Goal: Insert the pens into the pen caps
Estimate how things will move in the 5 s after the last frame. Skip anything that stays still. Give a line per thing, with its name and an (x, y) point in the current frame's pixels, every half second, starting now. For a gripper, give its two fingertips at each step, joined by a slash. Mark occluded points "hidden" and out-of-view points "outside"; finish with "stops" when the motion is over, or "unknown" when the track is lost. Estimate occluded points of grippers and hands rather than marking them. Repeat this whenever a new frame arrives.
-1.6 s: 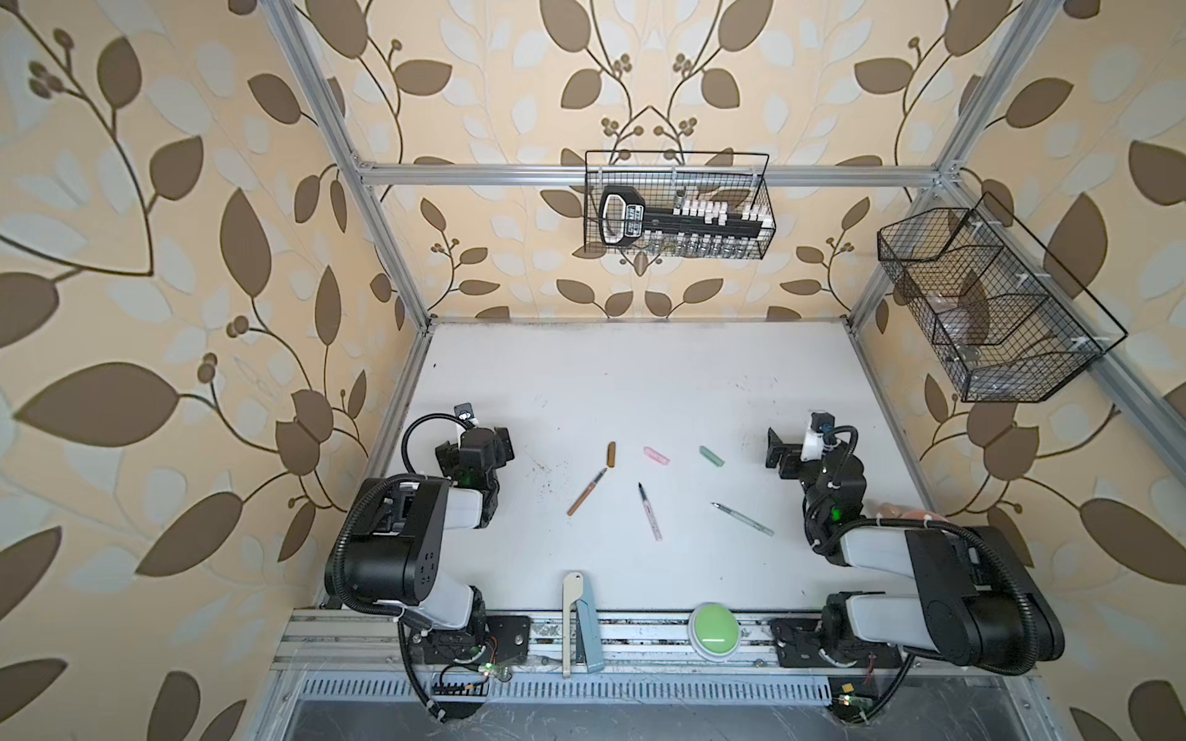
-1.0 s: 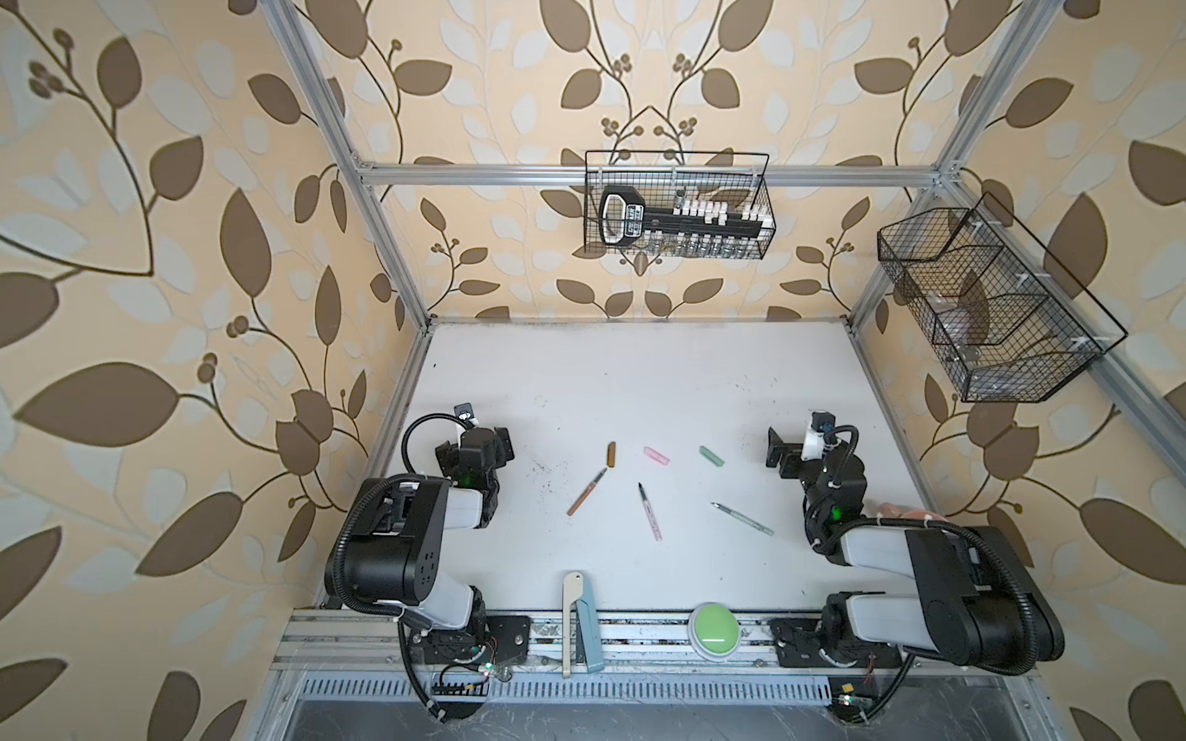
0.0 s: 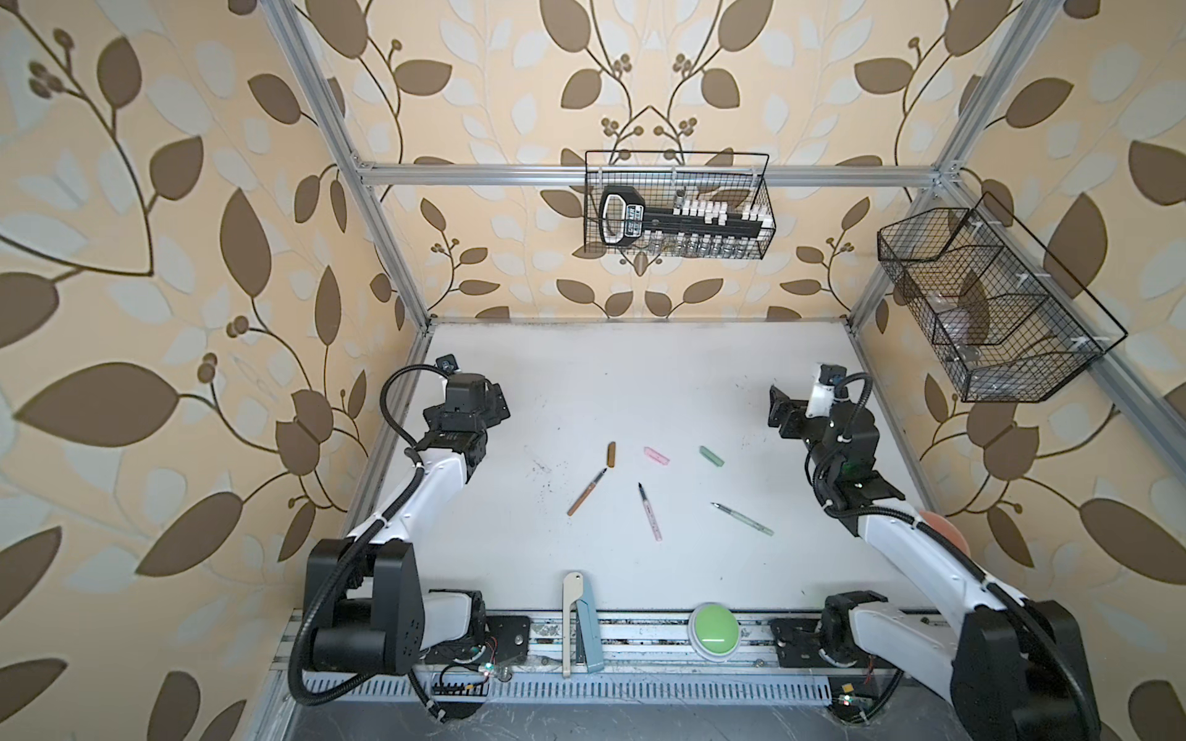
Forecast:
orange-brown pen: (587, 491) (587, 491) (587, 491) (587, 491) (587, 491) (587, 491) (589, 492) (591, 494) (593, 495) (595, 492) (623, 448)
robot's left gripper: (446, 411)/(493, 395) (532, 459)/(580, 456) (562, 486)/(601, 496) (568, 502)/(601, 514) (569, 502)/(598, 514) (572, 502)/(597, 513) (581, 501)/(597, 508) (578, 507)/(591, 512) (584, 510)/(590, 512) (586, 509)/(590, 511) (620, 466)/(623, 468)
robot's right gripper: (772, 389)/(813, 391) (715, 456)/(743, 448) (721, 500)/(746, 494) (711, 515)/(736, 511) (714, 511)/(739, 507) (716, 514)/(742, 511) (714, 512)/(740, 509) (707, 510)/(732, 507) (691, 511)/(716, 507) (682, 507)/(706, 502) (661, 482)/(678, 483)

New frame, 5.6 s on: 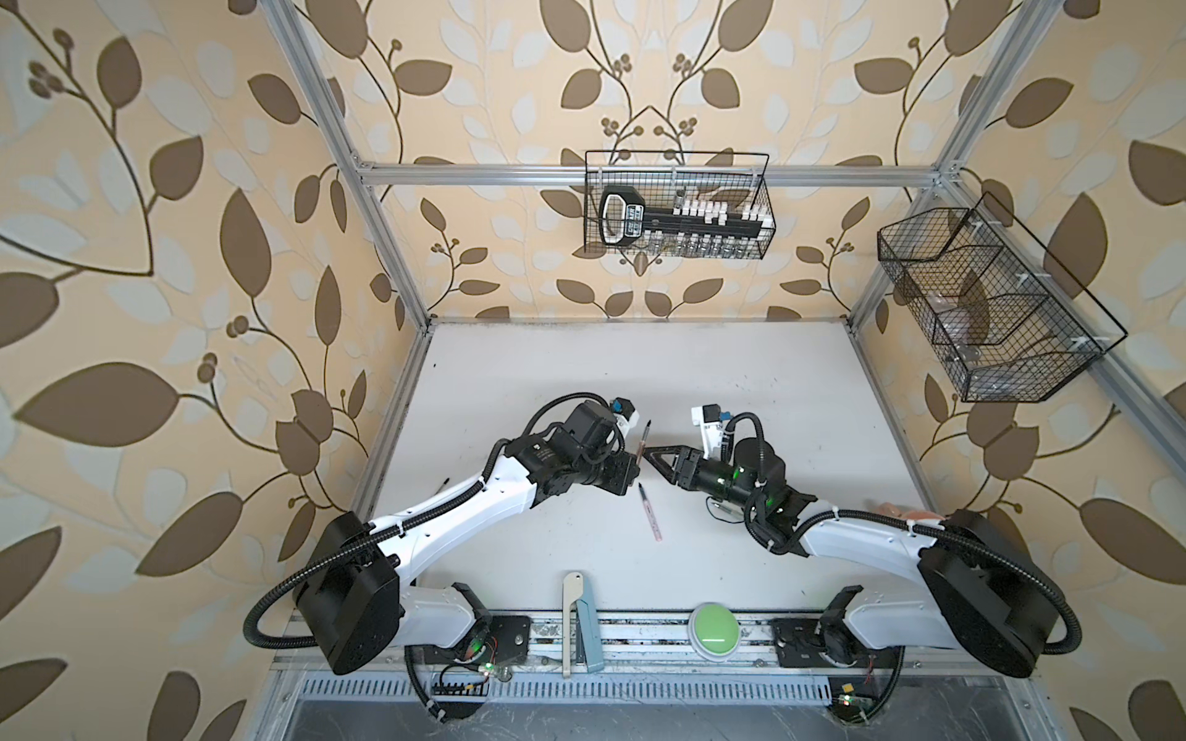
orange-brown pen: (637, 452) (639, 452) (640, 453) (643, 452) (647, 450) (647, 450) (604, 450) (578, 448) stops
robot's left gripper: (634, 471)/(638, 472) (636, 472)/(639, 473) (634, 472)/(640, 474) (636, 469)/(654, 477) (645, 465)/(656, 470) (649, 468)/(653, 470) (605, 466)/(610, 467) (579, 468)/(584, 469) (580, 474)/(585, 475) stops
robot's right gripper: (644, 452)/(653, 454) (633, 440)/(638, 442) (633, 443)/(634, 443) (643, 429)/(644, 430) (640, 435)/(641, 435) (640, 437)/(642, 438) (697, 415)/(710, 415) (687, 471)/(705, 469) (638, 472)/(655, 467) (603, 461)/(620, 456) (608, 456)/(625, 452)

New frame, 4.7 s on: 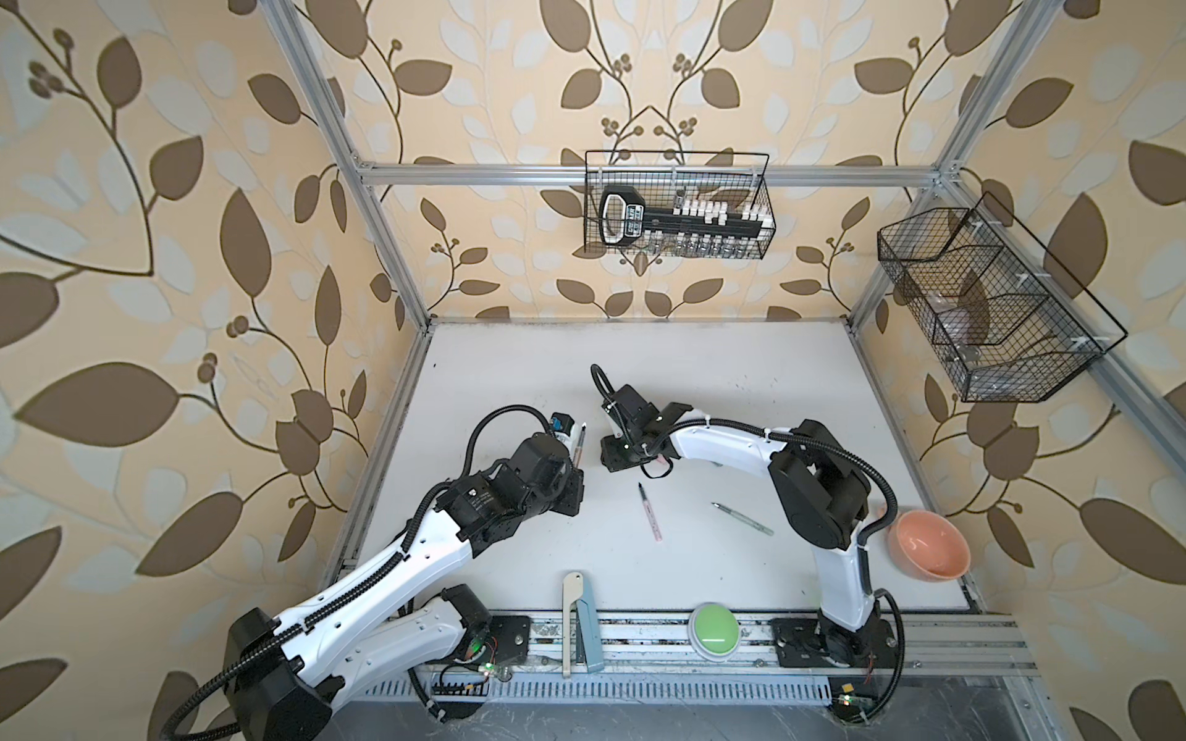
orange-brown pen: (574, 458) (574, 456) (574, 456) (571, 456) (572, 457) (581, 461) (591, 465) (591, 466) (591, 467) (594, 465) (606, 467)
orange-brown pen cap: hidden (612, 454) (612, 454) hidden hidden hidden (632, 445) (631, 445) (630, 445) (636, 440) (645, 431)
robot's left gripper: (575, 477)/(580, 479) (574, 476)/(579, 477) (574, 476)/(579, 477) (572, 474)/(577, 475) (573, 475)/(578, 476) (579, 478)/(584, 480) (592, 486)/(597, 488) (591, 486)/(596, 488) (591, 486)/(596, 488) (593, 486)/(598, 488) (606, 486)/(610, 488)
robot's right gripper: (604, 459)/(621, 455) (605, 454)/(622, 450) (604, 452)/(620, 447) (609, 453)/(619, 449) (609, 454)/(618, 449) (630, 454)/(639, 450) (632, 452)/(644, 446) (628, 454)/(638, 448) (634, 455)/(637, 452) (639, 453)/(641, 451) (648, 433)/(651, 432)

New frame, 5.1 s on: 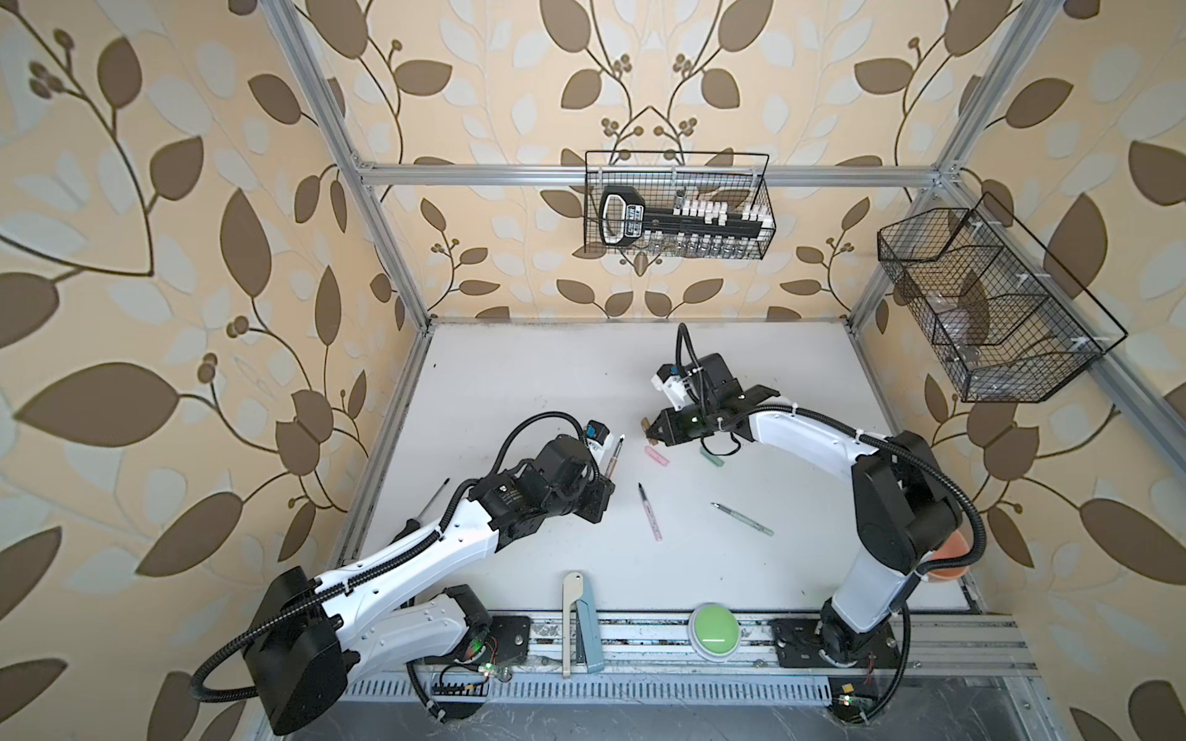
orange-brown pen: (608, 467) (622, 462) (635, 467) (643, 460) (646, 454) stops
orange-brown pen cap: (647, 430) (655, 420) (661, 414) (675, 403) (680, 400) (671, 398) (667, 390) (664, 392) (669, 389) (664, 394) (665, 399)
robot's left gripper: (608, 486)/(613, 488) (624, 482)/(629, 484) (635, 483)/(639, 485) (643, 476)/(647, 479) (647, 469)/(652, 472) stops
robot's right gripper: (649, 432)/(651, 432) (657, 421)/(659, 422) (662, 416)/(663, 417) (675, 404)/(676, 404) (680, 403)/(681, 403) (671, 402)/(672, 403) (667, 392)/(668, 392) (664, 396)/(665, 397) (670, 391)/(671, 392) (663, 398)/(664, 399) (664, 406)/(665, 407)

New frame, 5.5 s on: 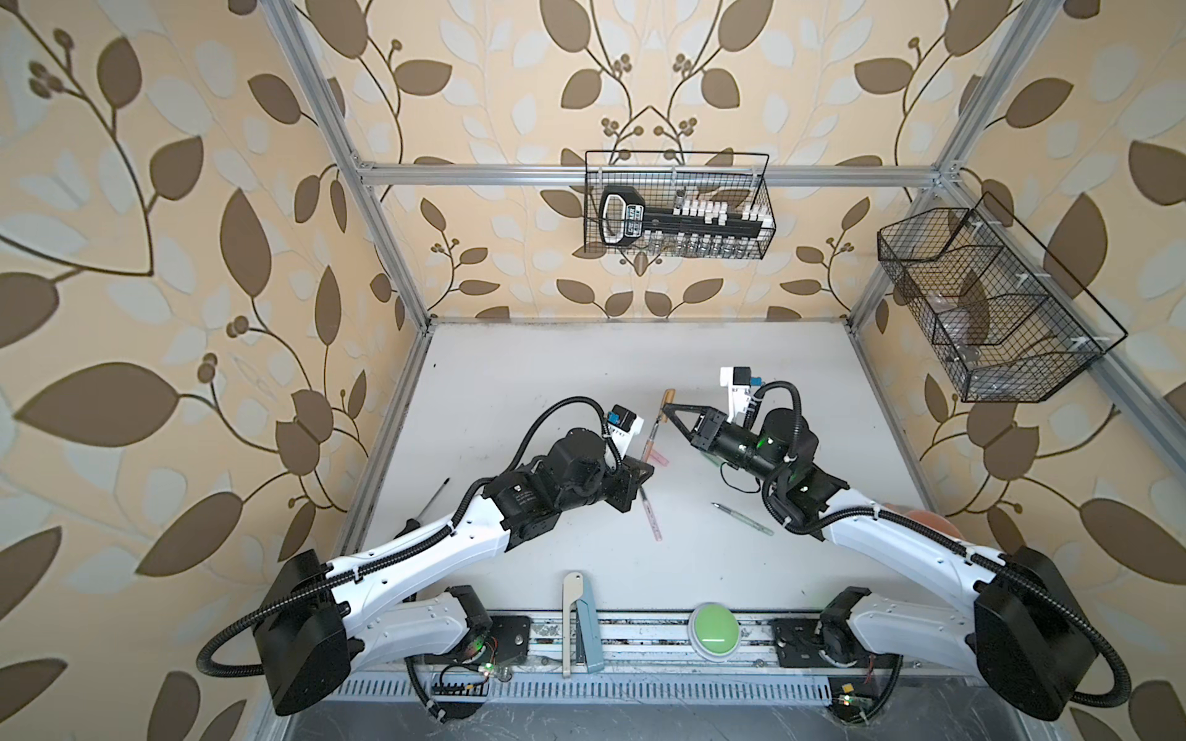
orange-brown pen cap: (667, 404) (669, 396) (663, 398) (661, 400) (660, 403) (659, 405) (658, 402) (668, 389) (681, 380) stops
robot's right gripper: (666, 407)/(667, 407) (672, 396)/(673, 397) (662, 401)/(663, 402) (661, 404)/(662, 405) (660, 407)/(661, 407) (657, 409)/(658, 410) (657, 411)/(658, 411) (672, 380)/(673, 380) (681, 390)/(682, 389) stops

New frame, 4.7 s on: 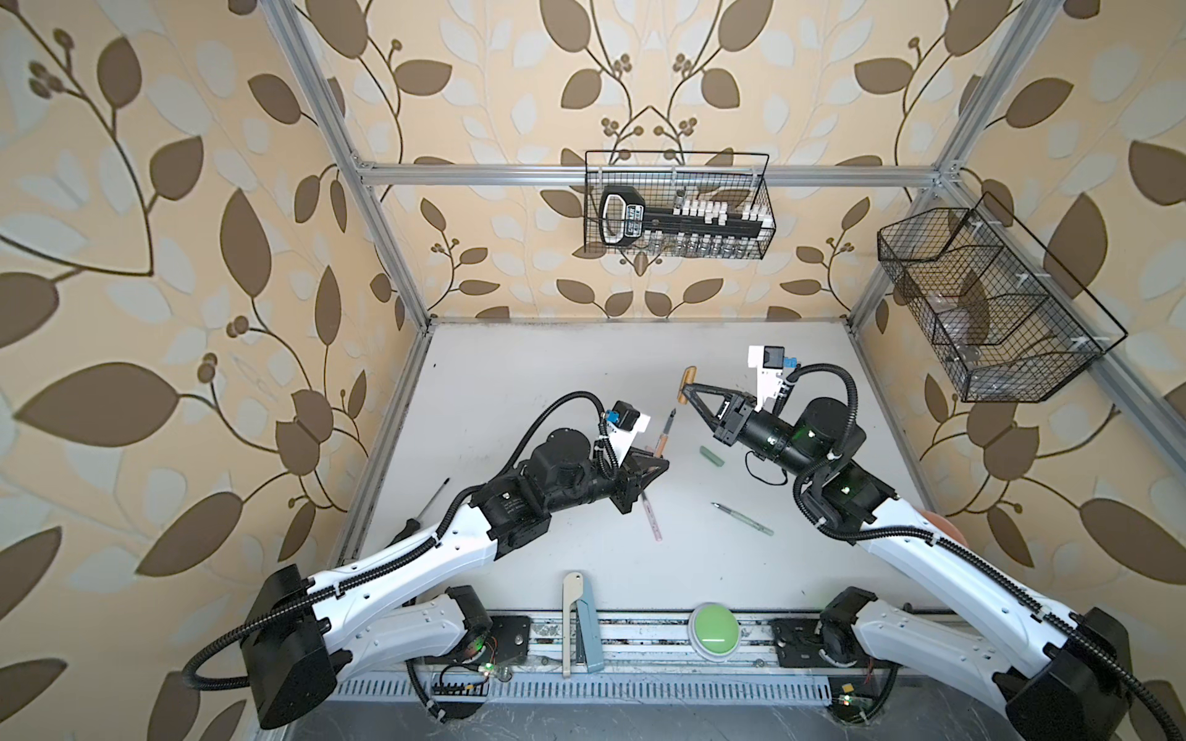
orange-brown pen cap: (686, 383) (682, 382) (678, 385) (679, 387) (680, 387) (679, 388) (675, 395) (675, 402) stops
robot's right gripper: (686, 388)/(687, 388) (683, 386)/(684, 386) (674, 391)/(675, 390) (680, 393)/(681, 393) (679, 392)/(680, 392) (679, 392)/(680, 391) (674, 399)/(674, 399) (675, 408)/(675, 408) stops

